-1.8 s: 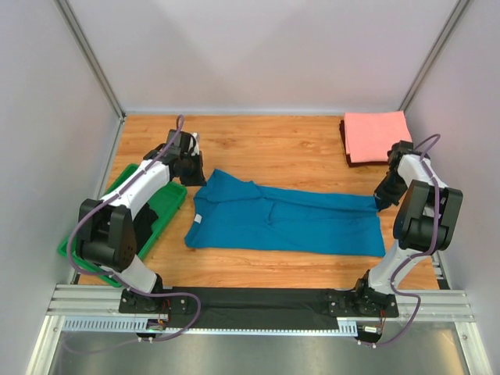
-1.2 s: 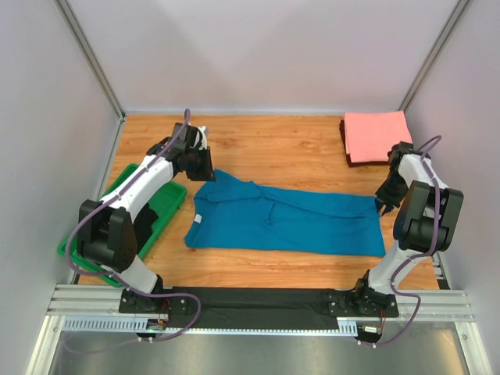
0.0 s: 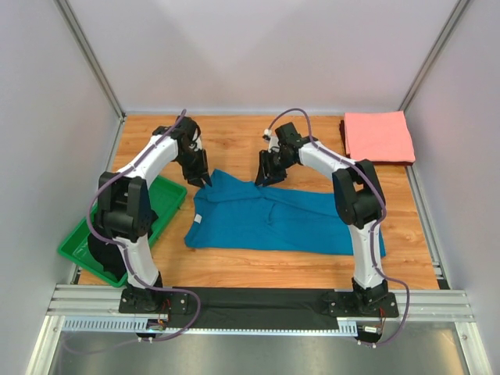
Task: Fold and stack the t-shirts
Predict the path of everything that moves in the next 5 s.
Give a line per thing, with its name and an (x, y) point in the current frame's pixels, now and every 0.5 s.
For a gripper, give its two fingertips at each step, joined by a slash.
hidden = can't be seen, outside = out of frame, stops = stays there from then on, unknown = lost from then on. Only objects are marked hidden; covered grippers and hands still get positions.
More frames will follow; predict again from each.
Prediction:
robot's left gripper: (206, 187)/(212, 185) (205, 193)/(212, 191) (207, 193)/(215, 191) (209, 195)/(214, 194) (210, 189)/(210, 189) (215, 194)/(215, 194) (216, 212)/(216, 212) (218, 220)/(218, 220) (214, 233)/(214, 233) (224, 210)/(227, 210) (231, 220)/(237, 221)
robot's right gripper: (256, 184)/(263, 185) (249, 179)/(255, 179) (249, 181)/(251, 181) (251, 185)/(251, 185) (251, 180)/(251, 180) (254, 182)/(254, 182) (260, 194)/(260, 194) (262, 197)/(262, 197) (262, 207)/(262, 207) (277, 199)/(283, 198) (282, 194)/(287, 193)

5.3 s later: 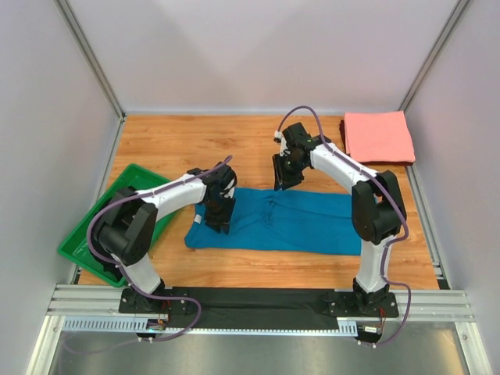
robot's left gripper: (221, 232)/(228, 233) (215, 224)/(224, 225) (220, 224)/(229, 224) (221, 222)/(229, 223) (219, 219)/(227, 221) (217, 220)/(225, 220) (214, 217)/(225, 213) (217, 224)/(227, 218) (227, 226)/(227, 226) (217, 212)/(217, 212) (211, 219)/(211, 219)
robot's right gripper: (276, 189)/(282, 189) (261, 206)/(267, 204) (261, 214)/(266, 210) (265, 211)/(265, 211) (265, 205)/(265, 205) (264, 204)/(264, 204) (266, 220)/(266, 220) (266, 221)/(266, 221) (265, 220)/(265, 220) (265, 215)/(265, 215) (266, 220)/(271, 217)

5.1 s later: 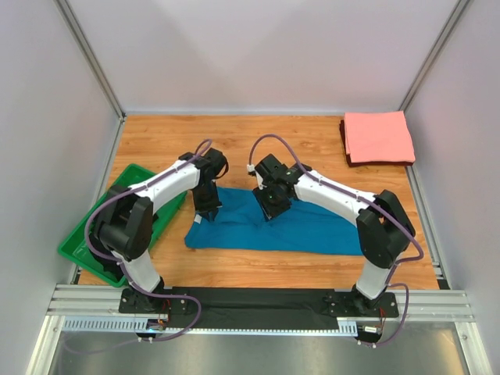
robot's left gripper: (210, 220)/(212, 219) (223, 194)/(229, 193) (218, 203)/(225, 203) (217, 206)/(223, 205) (215, 206)/(221, 205) (213, 204)/(219, 204) (211, 202)/(217, 202) (210, 199)/(217, 198) (210, 213)/(217, 213) (206, 213)/(212, 212) (211, 209)/(218, 207)
robot's right gripper: (268, 219)/(274, 215) (290, 202)/(296, 201) (295, 206)/(299, 205) (295, 207)/(299, 205) (293, 210)/(297, 208) (298, 207)/(298, 207) (301, 212)/(301, 212) (291, 206)/(296, 205) (255, 216)/(259, 215) (253, 235)/(256, 234) (256, 237)/(259, 236)

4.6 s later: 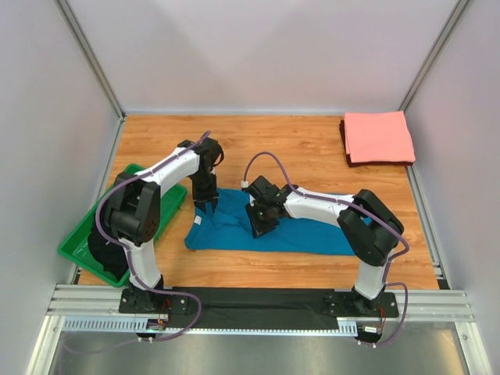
robot's left gripper: (207, 213)/(213, 212) (214, 204)/(221, 203) (218, 205)/(218, 205) (219, 217)/(219, 217) (202, 229)/(205, 229) (209, 223)/(217, 219) (210, 227)/(217, 223) (217, 223)/(217, 223) (211, 222)/(211, 222) (211, 225)/(217, 222) (210, 201)/(215, 199)
robot's right gripper: (254, 236)/(257, 235) (256, 238)/(260, 236) (255, 232)/(258, 230) (257, 225)/(260, 223) (261, 224)/(267, 223) (263, 223)/(269, 225) (259, 224)/(264, 226) (262, 226)/(262, 226) (270, 228)/(270, 228) (271, 230)/(276, 230) (330, 201)/(335, 204)

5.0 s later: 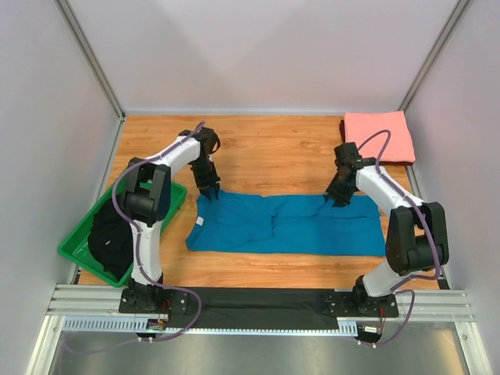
blue t-shirt: (285, 224) (285, 223) (290, 218) (293, 213) (292, 211) (287, 203) (287, 193) (287, 192) (285, 182) (287, 183) (288, 187)
robot's left gripper: (212, 199)/(216, 198) (204, 197)/(208, 196) (209, 186)/(213, 185) (215, 180)/(220, 178) (231, 217)/(234, 216) (231, 190)/(234, 190) (234, 154)/(238, 152) (233, 178)/(237, 176) (237, 153)/(241, 150) (244, 151)/(248, 149) (244, 172)/(248, 170)
robot's right gripper: (326, 202)/(332, 205) (366, 211)/(369, 215) (376, 205)/(379, 209) (365, 196)/(375, 208) (345, 194)/(363, 211) (351, 194)/(369, 213) (343, 214)/(362, 228) (341, 245)/(350, 252) (318, 249)/(329, 256) (322, 228)/(330, 231) (311, 237)/(318, 239)

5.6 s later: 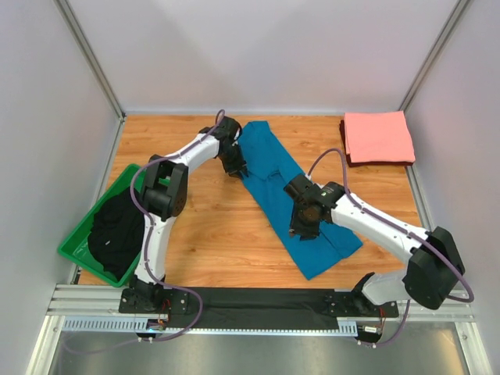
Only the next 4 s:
blue t-shirt: (292, 200) (288, 199) (281, 196) (262, 189) (262, 189) (263, 189) (263, 190) (263, 191) (261, 195)
robot's left gripper: (243, 177)/(247, 176) (254, 183)/(254, 183) (242, 189)/(242, 189) (225, 185)/(226, 185) (239, 227)/(242, 227) (234, 250)/(242, 248) (239, 263)/(249, 259) (245, 263)/(246, 263) (230, 268)/(232, 267)
robot's right gripper: (292, 237)/(300, 239) (303, 232)/(312, 233) (306, 228)/(315, 230) (318, 235)/(326, 237) (303, 243)/(309, 244) (305, 250)/(313, 251) (309, 246)/(318, 248) (309, 250)/(314, 252) (305, 268)/(305, 268)

